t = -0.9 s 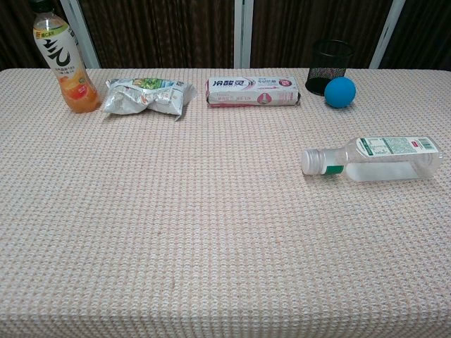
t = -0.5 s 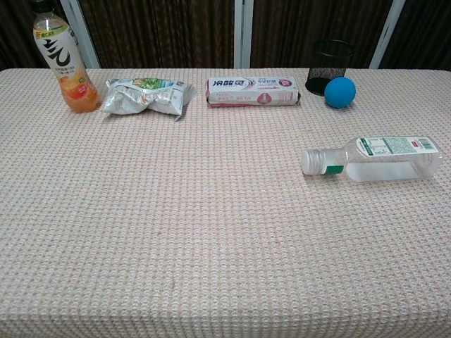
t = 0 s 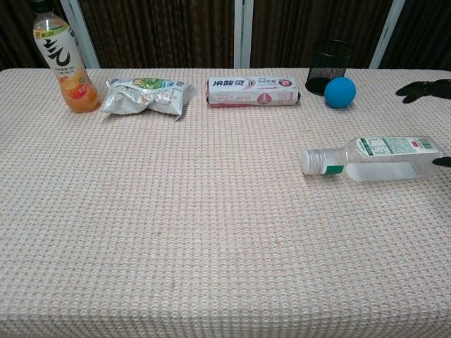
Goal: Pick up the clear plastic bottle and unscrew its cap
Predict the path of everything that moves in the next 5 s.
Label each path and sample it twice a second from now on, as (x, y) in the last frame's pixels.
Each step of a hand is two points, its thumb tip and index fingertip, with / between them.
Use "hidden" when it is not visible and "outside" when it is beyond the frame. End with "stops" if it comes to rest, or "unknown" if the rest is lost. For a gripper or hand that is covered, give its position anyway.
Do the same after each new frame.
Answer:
clear plastic bottle: (376, 158) (371, 154) (328, 113) (215, 104) (182, 91) (174, 97) (175, 101) (178, 96) (176, 99) (178, 97) (178, 95)
white translucent bottle cap: (310, 162) (312, 167) (259, 113) (139, 80) (107, 54) (98, 62) (100, 66) (103, 59) (101, 62) (100, 57) (100, 55)
left robot hand: outside outside outside (20, 83)/(18, 0) (73, 88)/(97, 4) (92, 79)/(95, 0) (93, 66)/(95, 0) (92, 70)/(95, 0) (93, 66)/(95, 0) (91, 67)/(95, 0) (88, 68)/(95, 0)
right robot hand: (433, 162)/(397, 94) (382, 173)/(354, 137) (338, 129)/(308, 87) (228, 120)/(214, 89) (195, 110)/(185, 82) (188, 117)/(178, 88) (188, 120)/(179, 91) (191, 116)/(181, 88) stops

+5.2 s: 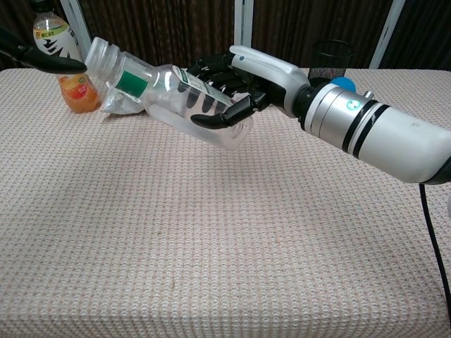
clear plastic bottle: (177, 96) (180, 95) (182, 93) (180, 94) (181, 94) (194, 95) (236, 102) (248, 115) (236, 143) (235, 147) (235, 147)
white translucent bottle cap: (99, 58) (102, 53) (104, 49) (104, 49) (104, 49) (95, 50) (74, 84) (103, 154) (153, 170) stops
left robot hand: (87, 68)/(95, 0) (91, 69)/(109, 18) (94, 68)/(113, 31) (97, 68)/(115, 32) (99, 67)/(116, 34) (91, 67)/(107, 35) (71, 101)/(86, 72) (82, 157)/(98, 124) (56, 127)/(84, 65) outside outside
right robot hand: (191, 118)/(180, 90) (193, 116)/(183, 88) (195, 114)/(185, 86) (194, 115)/(184, 87) (195, 115)/(185, 87) (206, 115)/(196, 88) (247, 116)/(235, 89) (259, 129)/(246, 98) (254, 149)/(236, 114) (278, 126)/(248, 81) outside

